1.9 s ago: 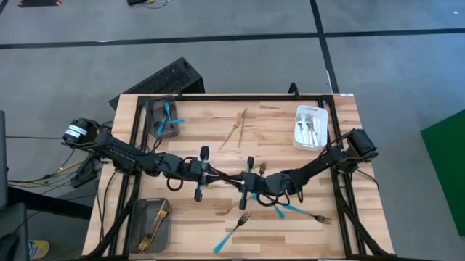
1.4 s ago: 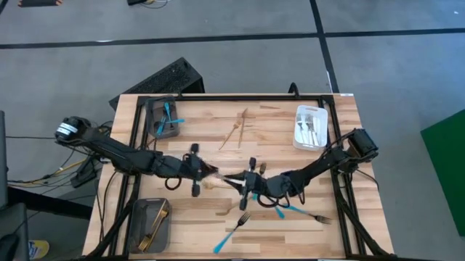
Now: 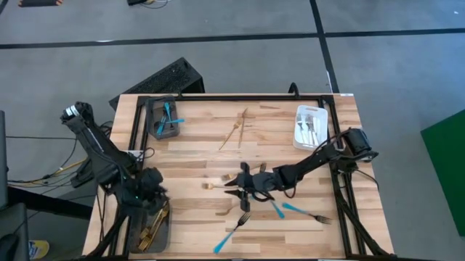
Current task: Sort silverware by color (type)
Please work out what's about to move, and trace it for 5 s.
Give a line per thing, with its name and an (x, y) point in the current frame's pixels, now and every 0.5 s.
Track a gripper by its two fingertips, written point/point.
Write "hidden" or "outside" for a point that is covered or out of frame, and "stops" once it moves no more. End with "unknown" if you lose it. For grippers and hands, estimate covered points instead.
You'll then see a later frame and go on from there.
gold fork: (241, 172) (241, 172) (241, 172) (242, 171) (242, 170) (243, 168) (243, 165) (232, 169) (222, 172) (218, 175) (207, 182)
robot's left gripper: (167, 192)/(170, 198) (188, 179)/(190, 187) (192, 176)/(195, 183) (194, 174)/(197, 182) (195, 173)/(198, 180) (195, 172)/(198, 179) (195, 167)/(199, 174) (198, 162)/(203, 168) (208, 166)/(212, 174) (214, 167)/(217, 176) (217, 175)/(217, 175)
robot's right gripper: (224, 192)/(224, 185) (226, 194)/(226, 188) (229, 182)/(231, 176) (238, 175)/(239, 170) (237, 170)/(238, 164) (245, 170)/(245, 164) (248, 167)/(248, 165) (222, 163)/(222, 162) (218, 175)/(218, 174) (218, 177)/(218, 175) (218, 179)/(218, 176)

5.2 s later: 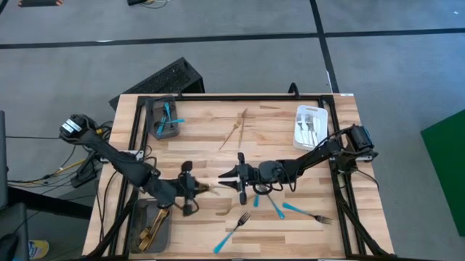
gold fork: (200, 186) (166, 210) (160, 220) (163, 218) stops
gold fork: (243, 127) (243, 127) (243, 127) (243, 127) (243, 127) (243, 127) (241, 126) (234, 124) stops
robot's left gripper: (211, 188)/(211, 188) (180, 214)/(180, 215) (159, 221)/(159, 222) (153, 206)/(155, 211) (173, 177)/(176, 183) (178, 163)/(183, 168) (180, 161)/(184, 166) (180, 162)/(185, 167) (182, 159)/(186, 164) stops
robot's right gripper: (218, 182)/(218, 176) (219, 183)/(219, 177) (220, 184)/(220, 177) (220, 181)/(220, 176) (224, 150)/(228, 145) (238, 126)/(242, 124) (240, 130)/(245, 128) (238, 134)/(242, 132) (226, 132)/(230, 129) (224, 135)/(227, 132) (228, 151)/(230, 148)

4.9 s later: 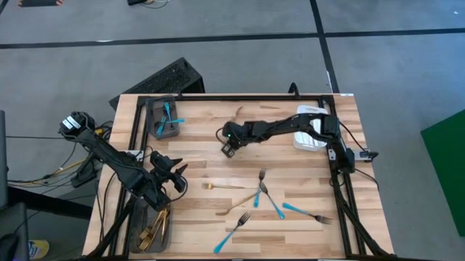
gold fork: (235, 205) (235, 205) (236, 203) (237, 202) (225, 178) (225, 157) (226, 172) (226, 177) (196, 193) (168, 210) (161, 213)
robot's left gripper: (183, 159)/(187, 163) (194, 166)/(197, 172) (196, 166)/(200, 172) (197, 163)/(200, 169) (197, 163)/(200, 169) (200, 165)/(203, 172) (224, 170)/(226, 177) (226, 169)/(228, 178) (216, 177)/(216, 177) (165, 219)/(165, 220) (161, 212)/(161, 215)
robot's right gripper: (229, 144)/(231, 142) (233, 195)/(233, 190) (239, 206)/(238, 201) (241, 198)/(240, 195) (229, 179)/(230, 178) (227, 160)/(228, 159) (226, 176)/(226, 175) (227, 180)/(227, 179) (226, 180)/(226, 175) (227, 187)/(228, 180) (225, 185)/(226, 178)

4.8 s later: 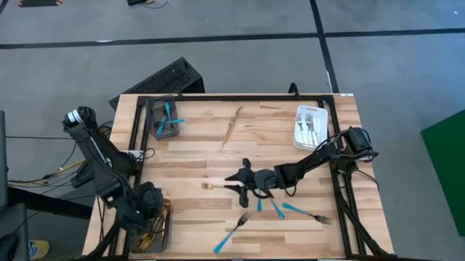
gold fork: (222, 186) (222, 186) (222, 187) (222, 188) (217, 179) (211, 170) (209, 172) (211, 170) (196, 182) (177, 197) (162, 209)
robot's left gripper: (160, 215)/(160, 216) (167, 205)/(168, 211) (181, 184)/(183, 191) (183, 176)/(186, 182) (189, 172)/(193, 177) (192, 169)/(196, 174) (198, 166)/(202, 171) (199, 158)/(203, 163) (204, 167)/(204, 167) (178, 194)/(178, 194) (160, 200)/(160, 202)
robot's right gripper: (224, 187)/(225, 180) (226, 187)/(227, 181) (218, 191)/(220, 184) (221, 189)/(222, 185) (214, 182)/(214, 181) (213, 167)/(213, 166) (210, 172)/(210, 171) (213, 169)/(214, 168) (213, 172)/(214, 169) (212, 178)/(216, 171) (213, 177)/(217, 170)

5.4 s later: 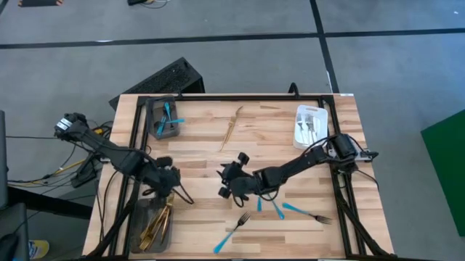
gold fork: (227, 135) (227, 135) (227, 135) (227, 135) (224, 135) (219, 137) (215, 138) (210, 142) (191, 163) (173, 184) (161, 201)
robot's left gripper: (173, 186)/(172, 193) (212, 145)/(214, 152) (228, 130)/(231, 134) (226, 130)/(229, 134) (226, 132)/(226, 133) (222, 131)/(223, 132) (218, 129)/(221, 133) (215, 136)/(215, 136) (197, 151)/(197, 151) (173, 179)/(173, 179) (167, 197)/(167, 197)
robot's right gripper: (216, 171)/(220, 164) (235, 151)/(240, 145) (259, 151)/(264, 146) (267, 159)/(271, 156) (266, 161)/(270, 157) (264, 161)/(268, 158) (263, 162)/(267, 158) (263, 162)/(267, 158) (260, 158)/(264, 156) stops

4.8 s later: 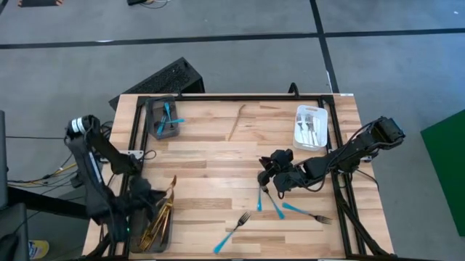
gold fork: (161, 196) (160, 207) (161, 213) stops
gold fork: (236, 122) (236, 122) (236, 122) (236, 122) (236, 122) (236, 122) (236, 122) (235, 122) (235, 122) (233, 123) (228, 127)
robot's left gripper: (167, 192)/(167, 192) (163, 201)/(163, 202) (159, 191)/(163, 197) (177, 161)/(181, 166) (218, 129)/(221, 134) (234, 119)/(237, 123) (232, 121)/(235, 125) (236, 121)/(238, 124) (235, 123)/(237, 126) (233, 126)/(235, 129) (223, 136)/(225, 139)
robot's right gripper: (259, 159)/(261, 157) (259, 159)/(261, 157) (257, 159)/(262, 155) (256, 155)/(261, 152) (259, 163)/(264, 159) (261, 170)/(265, 166) (261, 170)/(266, 165) (262, 172)/(266, 167) (262, 172)/(267, 167) (262, 172)/(267, 167) (263, 176)/(267, 171)

